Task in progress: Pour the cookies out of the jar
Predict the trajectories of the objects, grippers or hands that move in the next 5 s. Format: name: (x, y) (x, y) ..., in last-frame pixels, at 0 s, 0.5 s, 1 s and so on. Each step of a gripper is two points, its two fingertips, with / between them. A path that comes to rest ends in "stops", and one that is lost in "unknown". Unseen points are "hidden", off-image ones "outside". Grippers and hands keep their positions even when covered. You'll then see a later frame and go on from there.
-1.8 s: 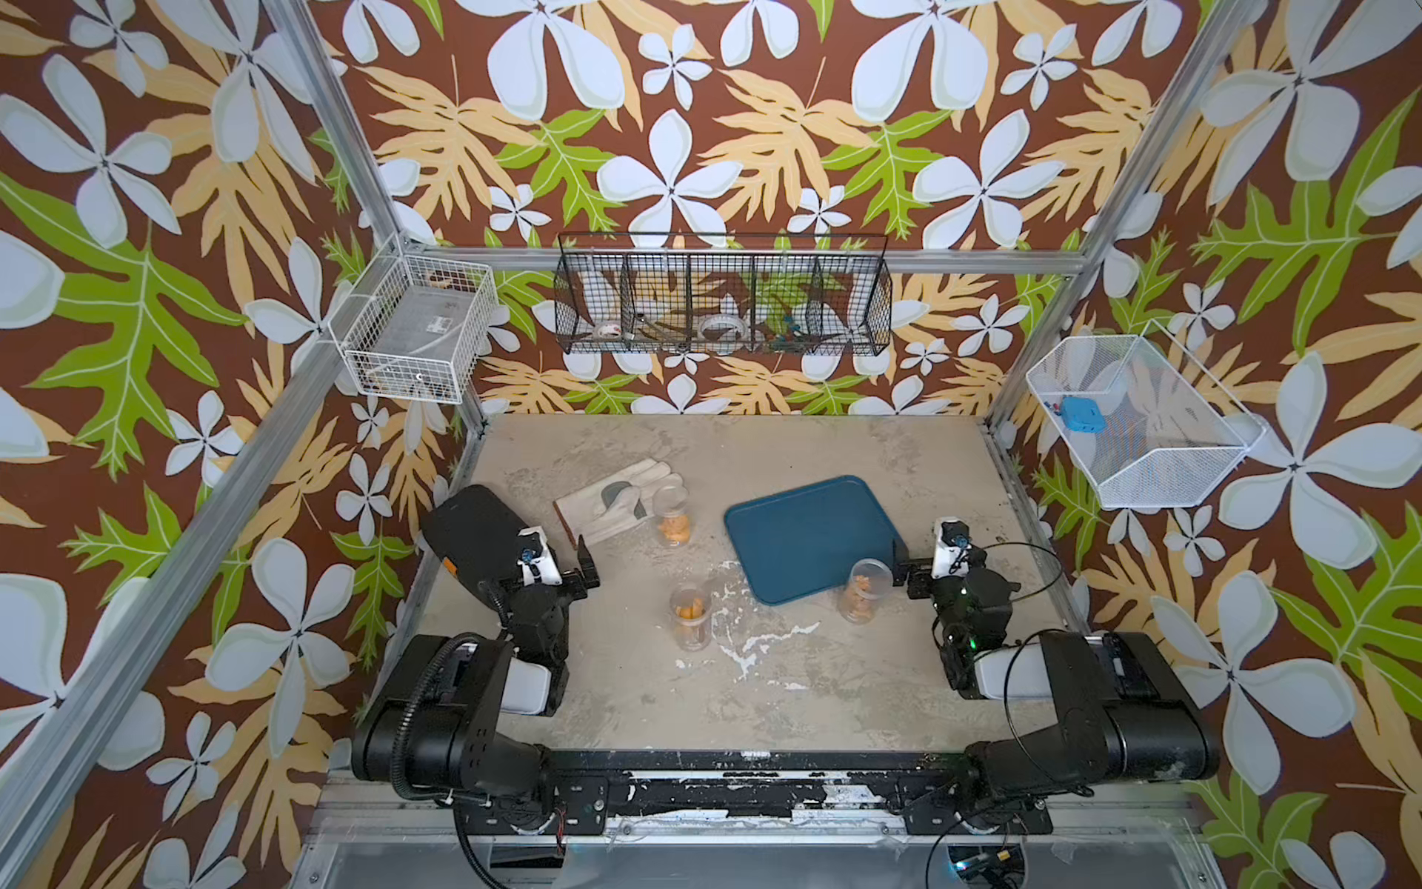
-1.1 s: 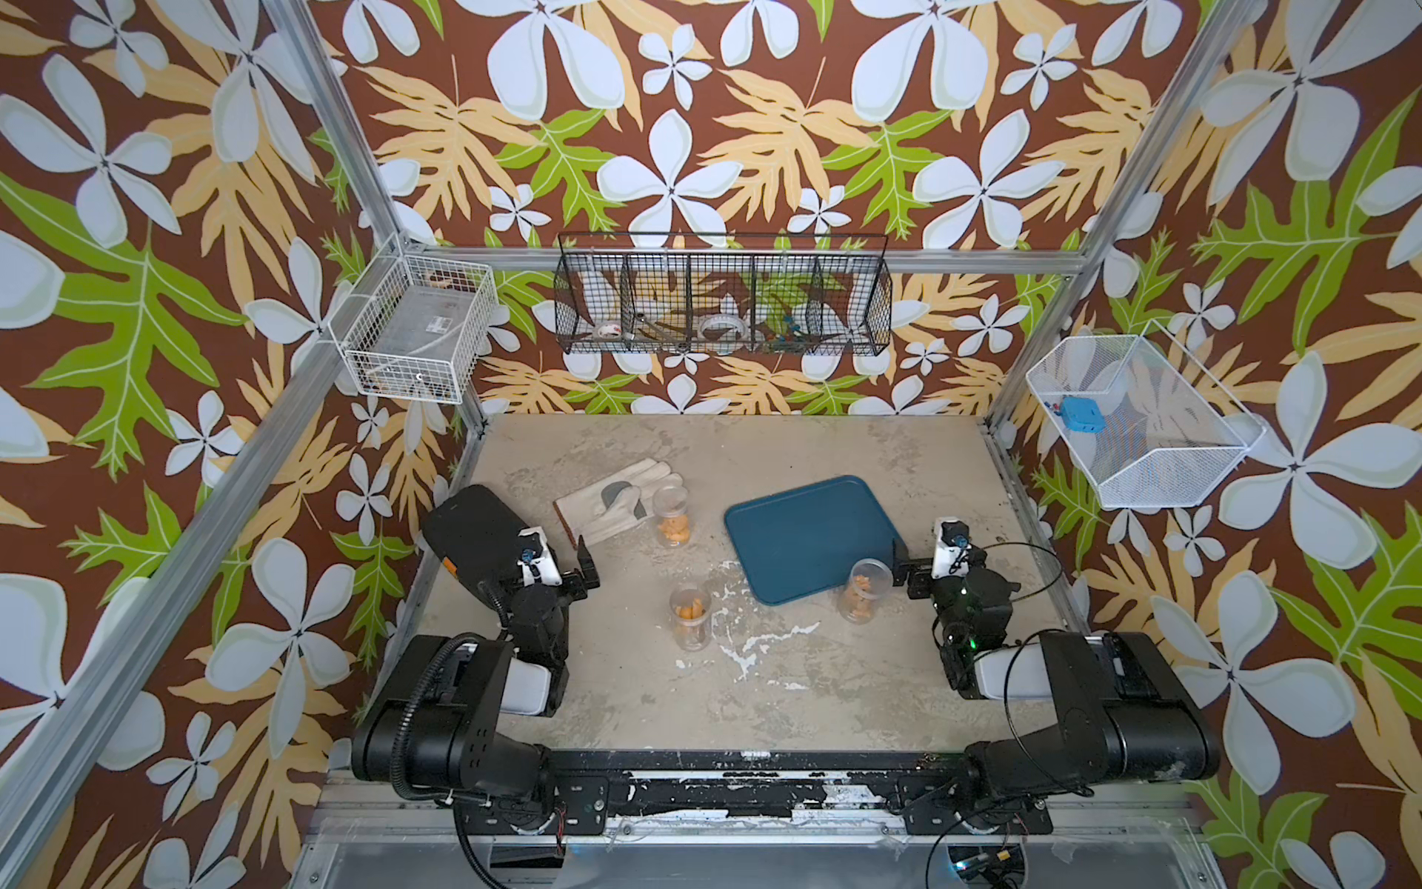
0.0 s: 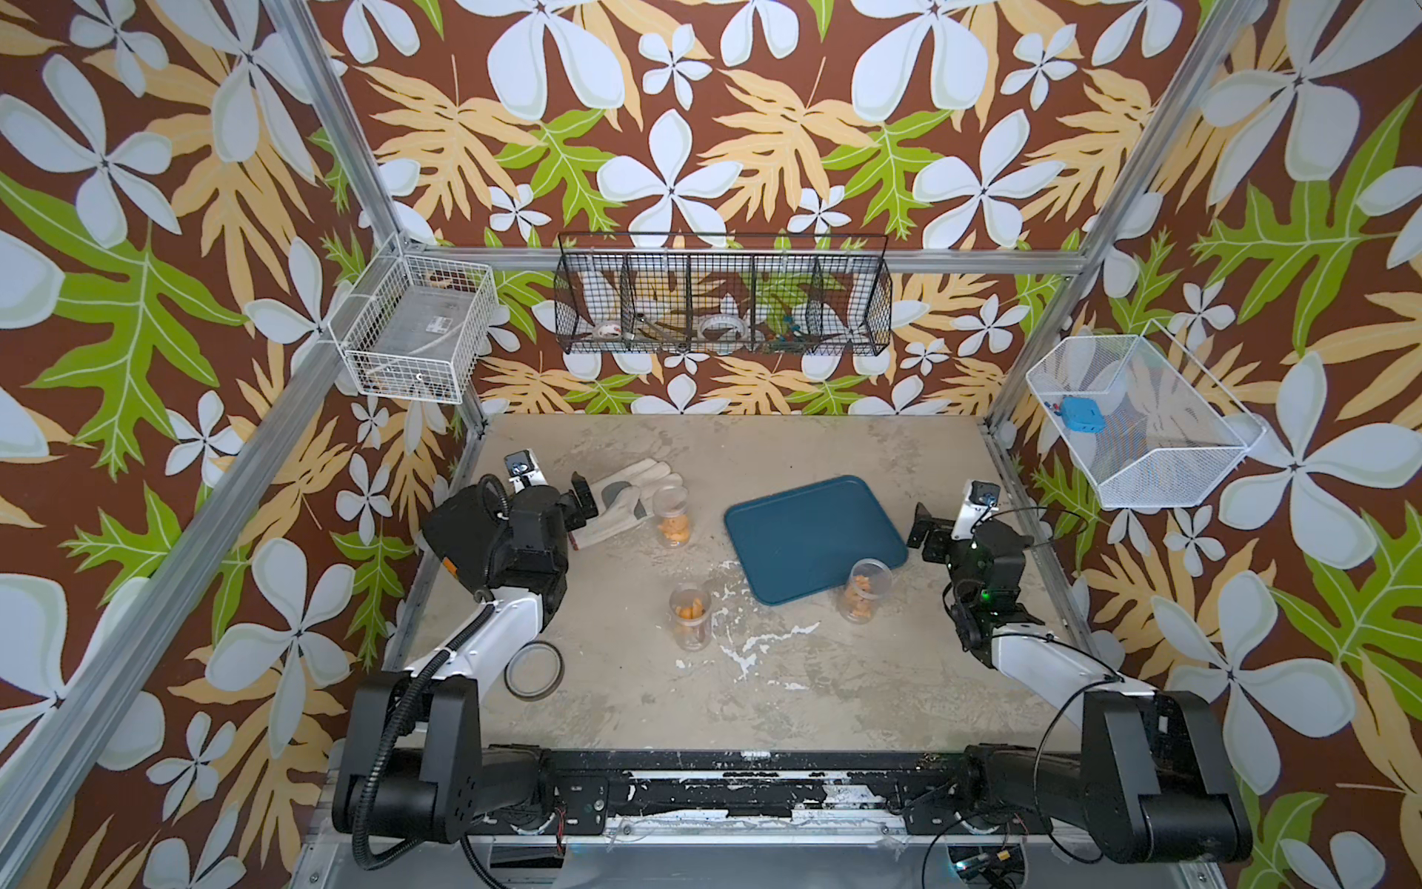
robot's left gripper: (520, 494)/(575, 477) (555, 508)/(604, 485) (589, 506)/(637, 486) (631, 530)/(679, 518) (651, 557)/(702, 553) (660, 563)/(711, 563) (670, 558)/(718, 558) stops
robot's right gripper: (921, 505)/(979, 514) (922, 492)/(976, 509) (910, 497)/(959, 518) (886, 508)/(932, 526) (858, 523)/(912, 530) (856, 553)/(914, 550) (853, 573)/(909, 566) (850, 564)/(905, 557) (841, 581)/(894, 573) (848, 589)/(898, 580) (848, 595)/(893, 587)

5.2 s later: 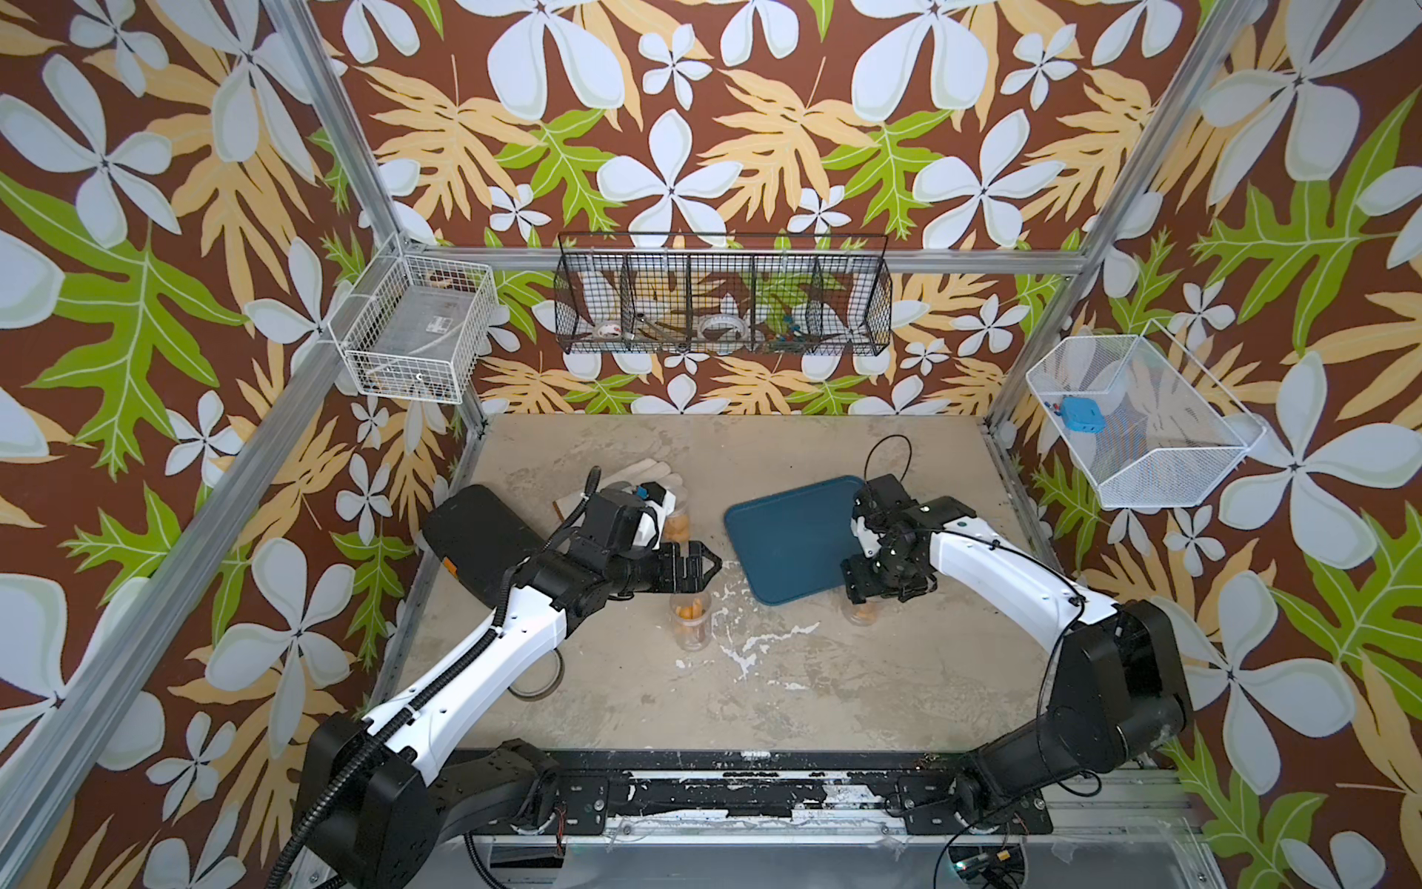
clear plastic jar: (864, 593) (863, 593) (855, 585) (834, 560) (810, 539) (794, 529) (783, 520) (772, 511) (763, 519) (755, 524) (751, 529)
clear jar lid: (869, 578) (868, 577) (862, 570) (849, 546) (835, 528) (827, 518) (819, 511) (811, 504) (803, 510) (795, 515) (791, 518)
pretzel-shaped cookie: (860, 602) (859, 602) (850, 594) (828, 564) (803, 544) (789, 534) (781, 525) (773, 516) (761, 524) (755, 530) (751, 533)
round brown cookie: (862, 598) (861, 597) (852, 590) (831, 564) (812, 544) (800, 534) (791, 526) (782, 518) (770, 528) (764, 532) (760, 537)
orange fish-shaped cookie: (860, 609) (859, 608) (847, 600) (821, 568) (796, 543) (780, 531) (766, 522) (751, 512) (736, 525) (732, 532) (729, 537)
robot's left gripper: (673, 567)/(721, 565) (675, 569)/(722, 568) (678, 569)/(724, 567) (682, 559)/(728, 556) (684, 550)/(730, 548) (686, 548)/(732, 545) (704, 545)/(741, 533) (730, 542)/(738, 515) stops
robot's right gripper: (850, 595)/(890, 588) (852, 592)/(886, 587) (846, 586)/(880, 582) (823, 552)/(855, 551) (806, 527)/(834, 532) (802, 519)/(825, 528) (799, 505)/(816, 516) (794, 495)/(804, 507) (773, 506)/(779, 515) (768, 514)/(772, 522) (764, 519)/(768, 527)

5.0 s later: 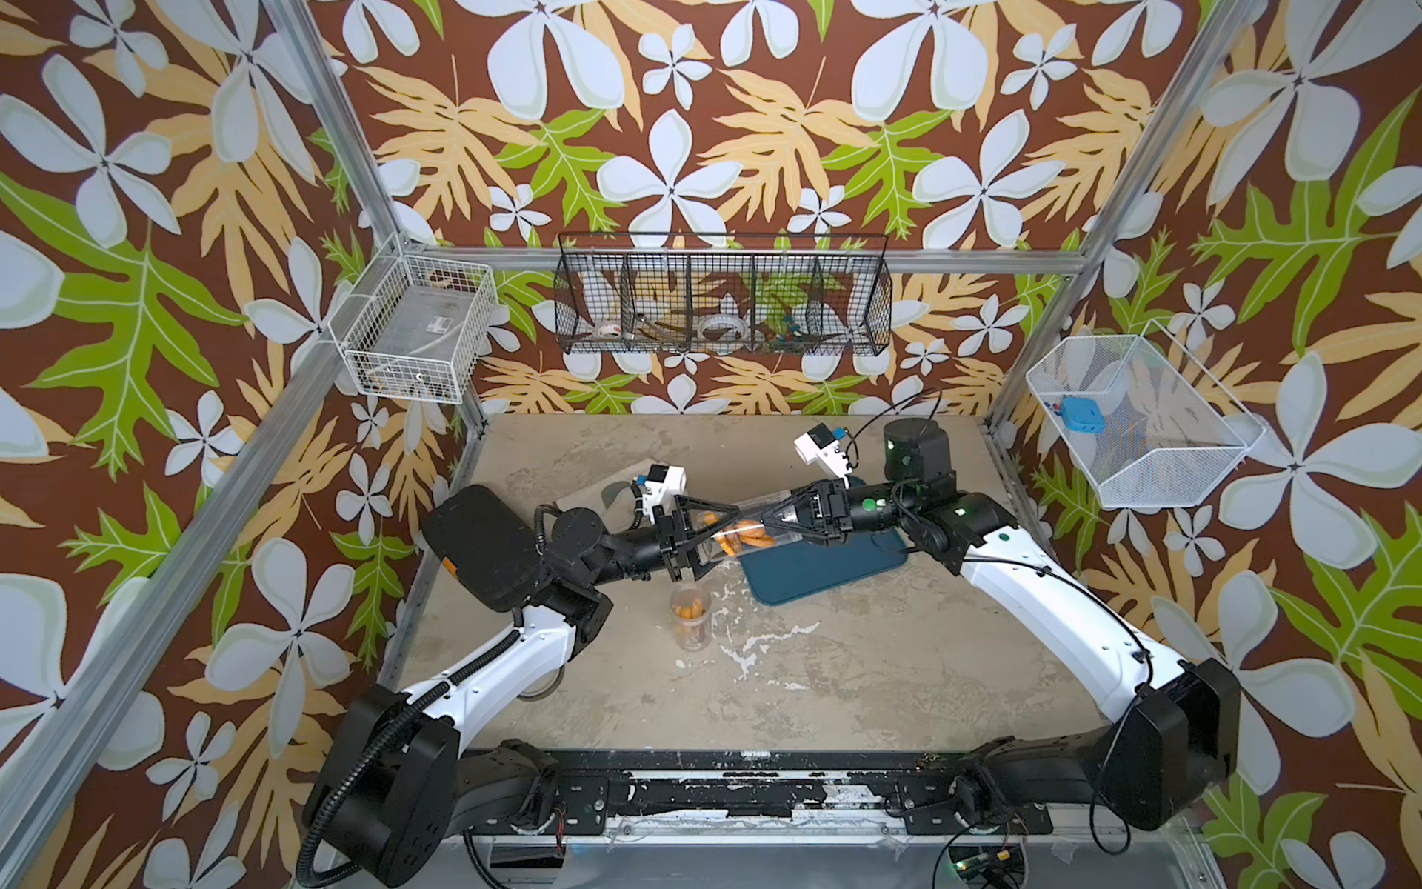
clear plastic jar: (751, 529) (751, 529) (742, 538) (736, 547) (728, 554) (720, 558) (715, 562) (721, 545) stops
clear jar lid: (791, 518) (791, 518) (784, 527) (780, 539) (772, 547) (763, 551) (758, 556) (764, 536) stops
pretzel-shaped cookie: (751, 533) (751, 533) (744, 545) (738, 556) (731, 563) (724, 568) (722, 573) (728, 554) stops
round brown cookie: (760, 538) (760, 538) (753, 549) (747, 560) (739, 568) (731, 573) (726, 578) (734, 558) stops
orange fish-shaped cookie: (729, 538) (729, 540) (718, 549) (711, 555) (703, 560) (694, 564) (689, 569) (695, 553) stops
robot's left gripper: (741, 540)/(738, 513) (741, 540)/(739, 517) (734, 546)/(732, 526) (728, 554)/(727, 537) (725, 564)/(725, 549) (709, 561)/(712, 545) (706, 573)/(709, 556) (713, 553)/(712, 536) stops

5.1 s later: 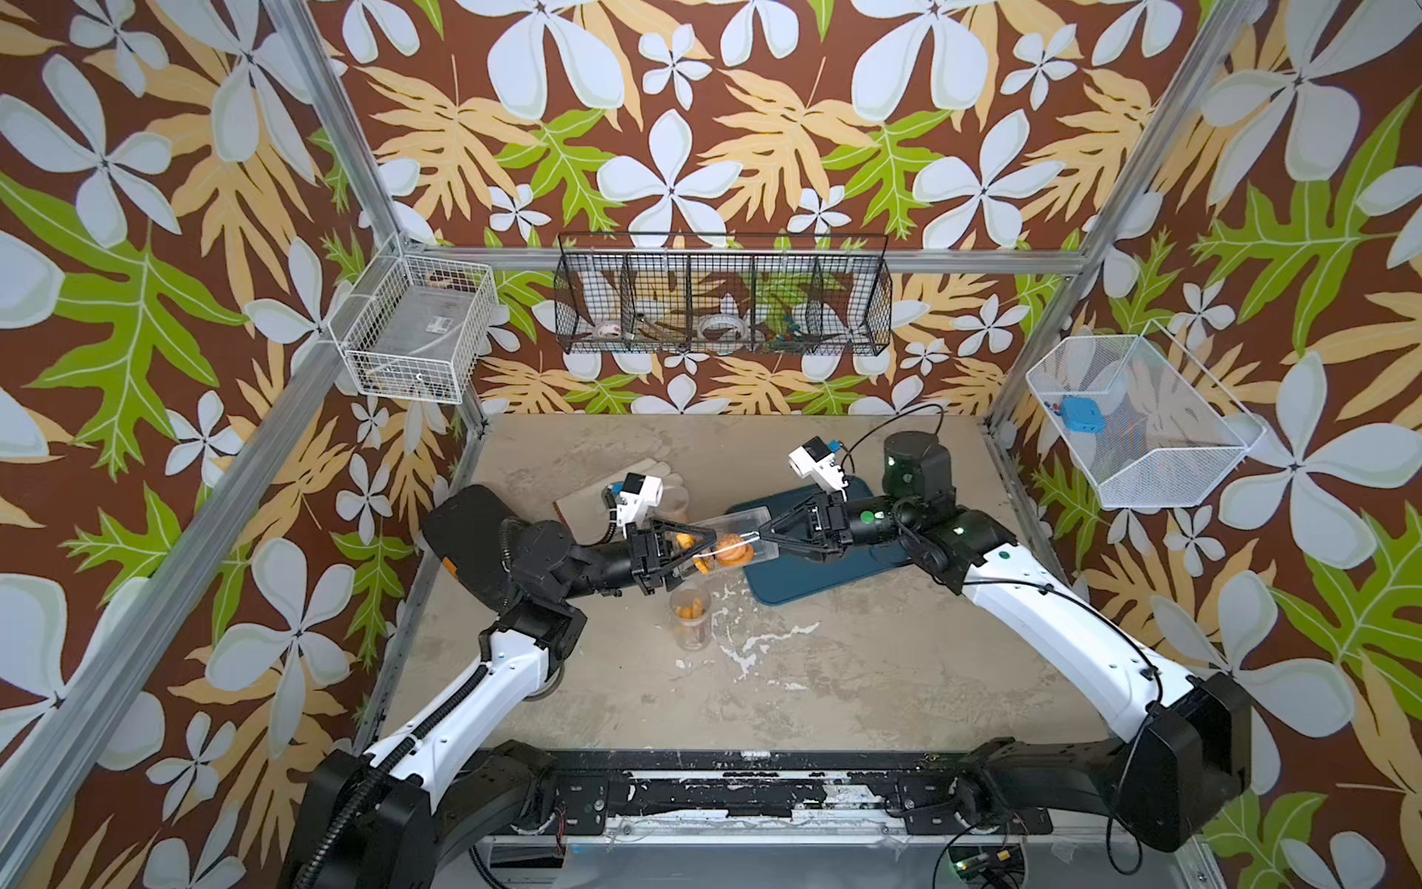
robot's right gripper: (760, 533)/(761, 544) (765, 544)/(767, 546) (784, 557)/(786, 533) (782, 498)/(794, 480) (787, 551)/(785, 561) (775, 557)/(774, 571) (765, 549)/(764, 563) (763, 547)/(761, 561) (761, 546)/(760, 558) (764, 550)/(763, 549) (781, 582)/(781, 549)

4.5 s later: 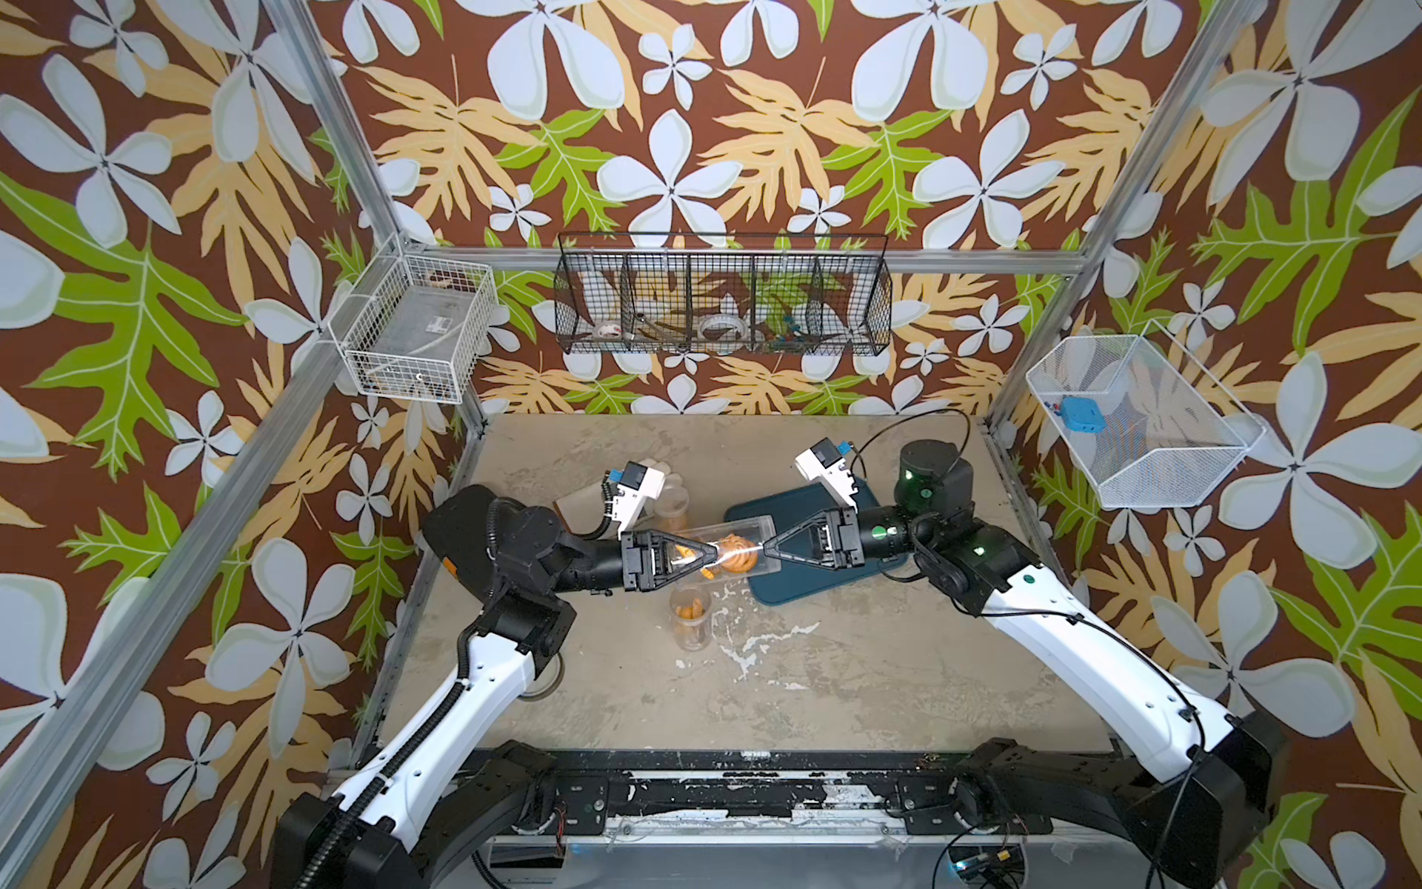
clear plastic jar: (724, 549) (726, 551) (728, 553) (726, 539) (724, 539) (724, 540) (724, 540) (736, 534) (751, 525) (777, 528) (788, 533)
clear jar lid: (771, 545) (782, 545) (793, 546) (851, 536) (909, 593) (929, 608) stops
pretzel-shaped cookie: (733, 553) (735, 556) (737, 559) (735, 545) (735, 543) (735, 545) (735, 545) (745, 538) (758, 527) (781, 532) (790, 537)
round brown cookie: (740, 560) (743, 562) (746, 564) (744, 550) (744, 548) (744, 549) (744, 549) (753, 542) (764, 531) (788, 536) (797, 540)
orange fish-shaped cookie: (696, 556) (700, 561) (705, 565) (702, 553) (702, 552) (702, 553) (702, 553) (715, 546) (733, 533) (759, 538) (772, 542)
robot's left gripper: (715, 554)/(716, 553) (722, 571)/(718, 555) (721, 569)/(718, 549) (717, 549)/(713, 531) (717, 550)/(713, 532) (716, 552)/(712, 536) (715, 550)/(712, 535) (727, 543)/(728, 528) (742, 531)/(748, 519) (776, 540)/(786, 529) (776, 539)/(788, 527)
robot's right gripper: (764, 550)/(763, 549) (781, 582)/(781, 549) (780, 577)/(788, 529) (839, 533)/(868, 518) (904, 607)/(938, 614) (906, 598)/(956, 610) (847, 551)/(888, 560) (843, 554)/(875, 559) (841, 563)/(874, 571) stops

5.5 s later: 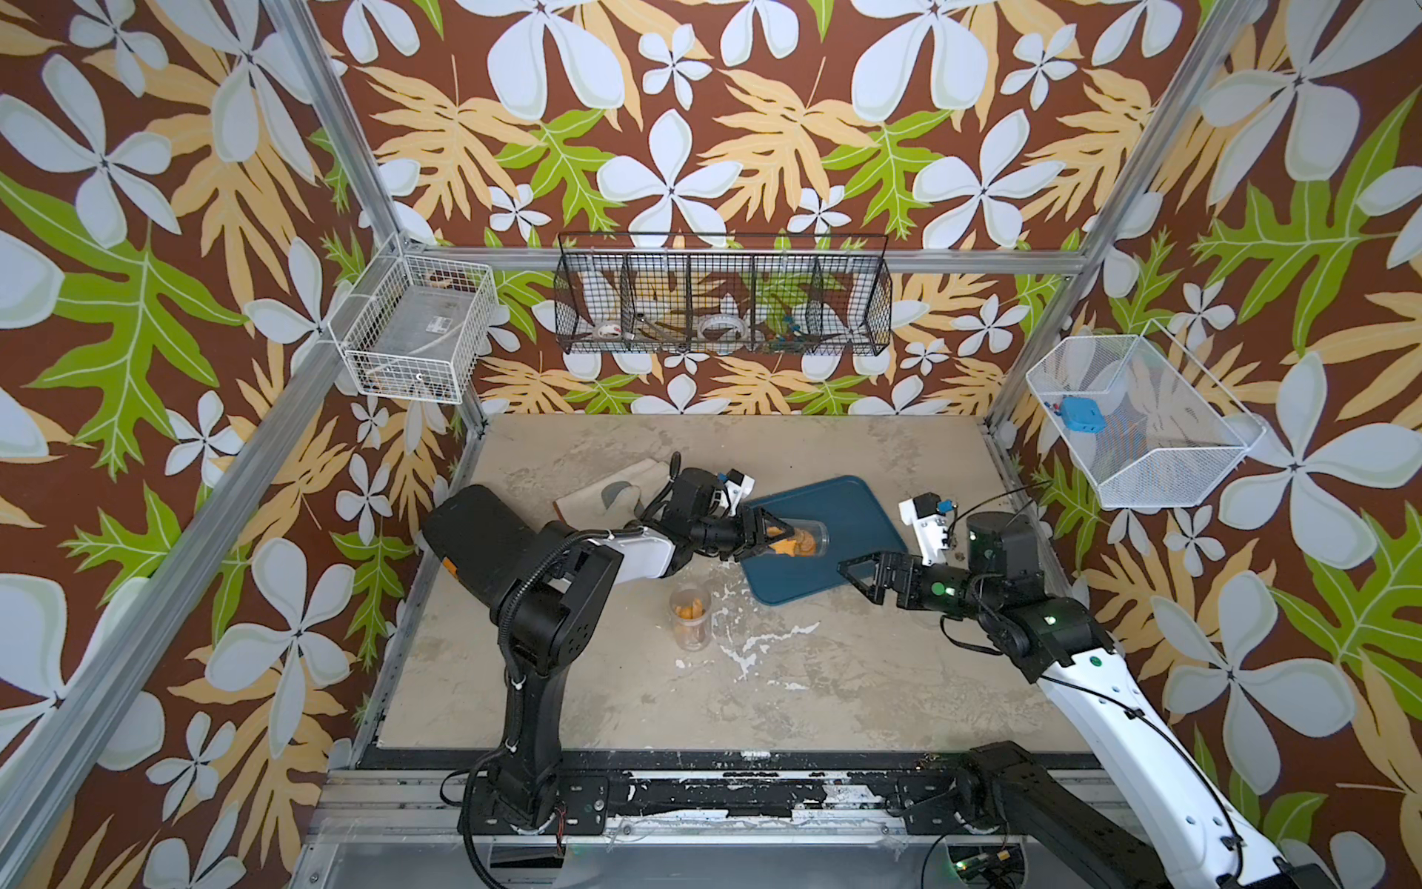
clear plastic jar: (789, 538) (791, 540) (790, 538) (786, 533) (780, 530) (779, 531) (780, 531) (773, 520) (781, 500) (758, 516) (731, 536)
pretzel-shaped cookie: (798, 545) (809, 576) stops
round brown cookie: (807, 547) (833, 558) stops
robot's left gripper: (777, 543)/(794, 532) (777, 548)/(795, 538) (776, 545)/(795, 535) (772, 535)/(793, 528) (765, 534)/(789, 529) (766, 533)/(792, 531) (766, 534)/(792, 533) (759, 522)/(785, 521) (760, 499)/(786, 499) (736, 494)/(763, 493) (694, 514)/(718, 509)
robot's right gripper: (840, 567)/(875, 572) (840, 568)/(875, 573) (839, 569)/(874, 575) (839, 569)/(874, 575) (846, 563)/(889, 574) (844, 568)/(888, 580) (842, 571)/(885, 583) (839, 570)/(882, 583) (836, 532)/(878, 545) (836, 479)/(876, 490) (825, 481)/(861, 495)

